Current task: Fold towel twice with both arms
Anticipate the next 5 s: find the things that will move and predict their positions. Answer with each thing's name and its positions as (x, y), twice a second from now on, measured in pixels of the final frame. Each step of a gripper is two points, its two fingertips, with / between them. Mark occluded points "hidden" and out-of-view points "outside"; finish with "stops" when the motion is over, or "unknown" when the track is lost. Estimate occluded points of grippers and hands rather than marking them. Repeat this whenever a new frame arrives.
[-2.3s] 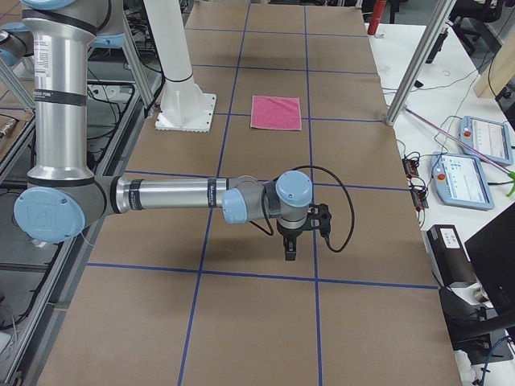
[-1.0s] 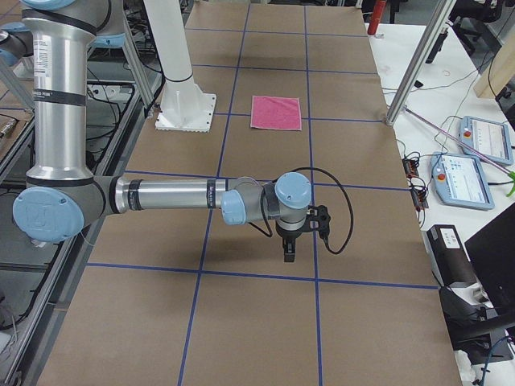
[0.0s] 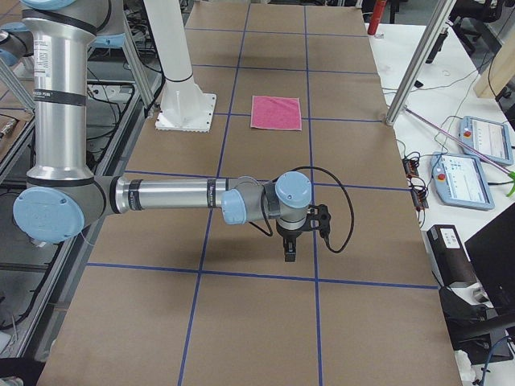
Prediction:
robot's left gripper: outside outside outside outside outside outside outside (305, 5)/(301, 9) (297, 21)/(296, 22) (284, 53)/(285, 55) (266, 76)/(268, 79)
robot's right gripper: (287, 229)/(289, 256) (288, 229)/(290, 255) (289, 235)/(292, 261) (288, 236)/(291, 263) (290, 233)/(294, 259) (305, 217)/(312, 242) (308, 200)/(314, 225) (309, 165)/(312, 189) (301, 131)/(299, 153) (290, 115)/(286, 135) (281, 113)/(272, 131)

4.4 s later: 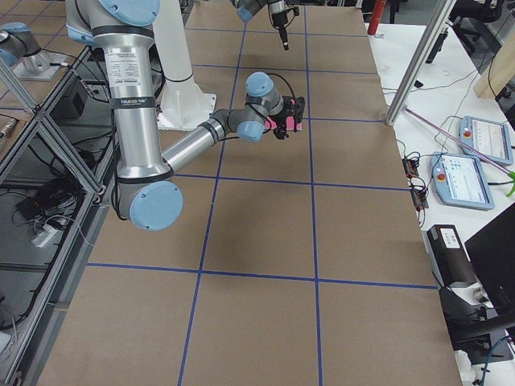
robot's left gripper: (286, 49)/(286, 51) (268, 74)/(270, 77) (258, 85)/(262, 88) (259, 93)/(262, 96) (259, 94)/(261, 96) (258, 95)/(260, 97) (255, 96)/(257, 98) stops
robot's right gripper: (291, 116)/(287, 136) (282, 113)/(274, 131) (273, 108)/(264, 125) (270, 104)/(262, 121) (270, 104)/(261, 120) (270, 104)/(261, 121) (270, 104)/(261, 121) (270, 104)/(261, 121) (270, 104)/(261, 120) (269, 104)/(261, 121) (266, 105)/(257, 121)

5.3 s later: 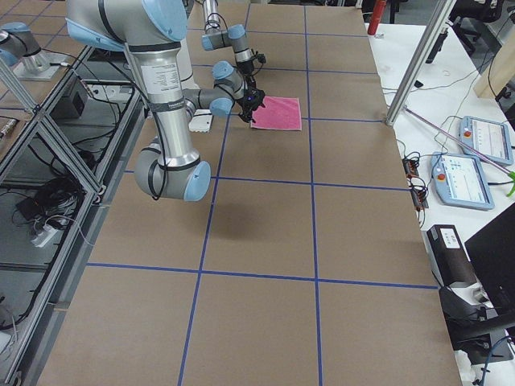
robot's right gripper: (264, 108)/(255, 122) (263, 107)/(255, 118) (261, 115)/(253, 125) (259, 118)/(251, 127) (257, 120)/(249, 129) (256, 121)/(249, 130) (256, 122)/(250, 129) (255, 123)/(252, 126) (254, 123)/(253, 125) (255, 121)/(255, 121) (254, 115)/(253, 115)

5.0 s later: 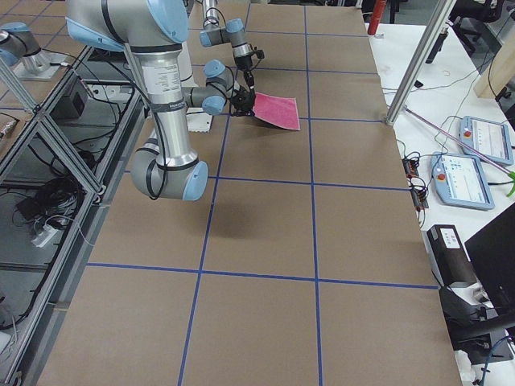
robot's left gripper: (253, 94)/(253, 94) (249, 85)/(249, 85) (250, 84)/(250, 84) (258, 84)/(259, 84) (267, 88)/(267, 88) (273, 89)/(273, 89) (278, 92)/(278, 92) (280, 92)/(280, 92) (281, 93)/(281, 93) stops
robot's right gripper: (253, 115)/(253, 115) (245, 106)/(245, 106) (246, 107)/(246, 108) (255, 112)/(255, 112) (263, 113)/(263, 113) (270, 113)/(270, 113) (274, 115)/(274, 115) (277, 116)/(277, 116) (278, 117)/(278, 117) (284, 116)/(281, 119) (291, 110)/(282, 121)

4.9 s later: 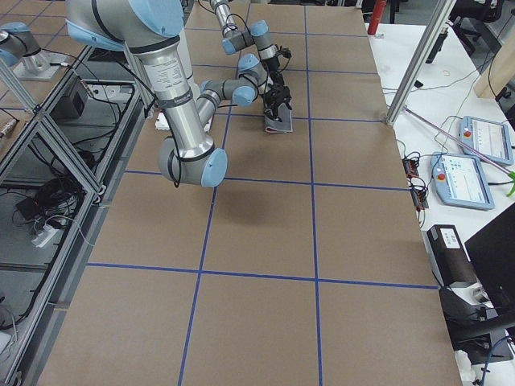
robot's left gripper: (280, 92)/(284, 94) (281, 88)/(285, 91) (277, 86)/(280, 90) (273, 87)/(276, 92) (270, 93)/(271, 96) (266, 96)/(267, 99) (266, 97)/(267, 99) (266, 98)/(267, 99) (267, 98)/(267, 98) (266, 99)/(266, 99) (255, 104)/(255, 105)
robot's right gripper: (290, 111)/(282, 121) (296, 108)/(285, 122) (296, 107)/(289, 123) stops

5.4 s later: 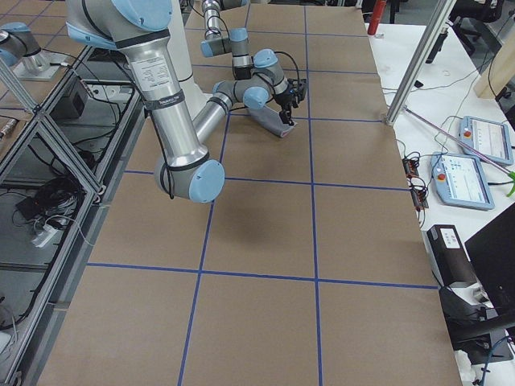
pink and grey towel: (270, 120) (266, 120) (261, 121) (257, 121) stops
robot's left gripper: (247, 108)/(247, 108) (241, 110)/(241, 110) (236, 112)/(236, 112) (233, 114)/(233, 114) (235, 108)/(235, 110) (246, 94)/(247, 97) (263, 83)/(263, 88) (277, 69)/(275, 75) (287, 58)/(285, 64) (293, 50)/(291, 56) (294, 47)/(292, 53)
robot's right gripper: (296, 109)/(292, 125) (296, 108)/(292, 125) (296, 108)/(292, 124) (296, 108)/(292, 124) (295, 107)/(292, 124) (290, 100)/(287, 117) (280, 98)/(278, 115) (264, 104)/(261, 120) (252, 103)/(244, 118) (242, 105)/(234, 120) (237, 113)/(231, 125)

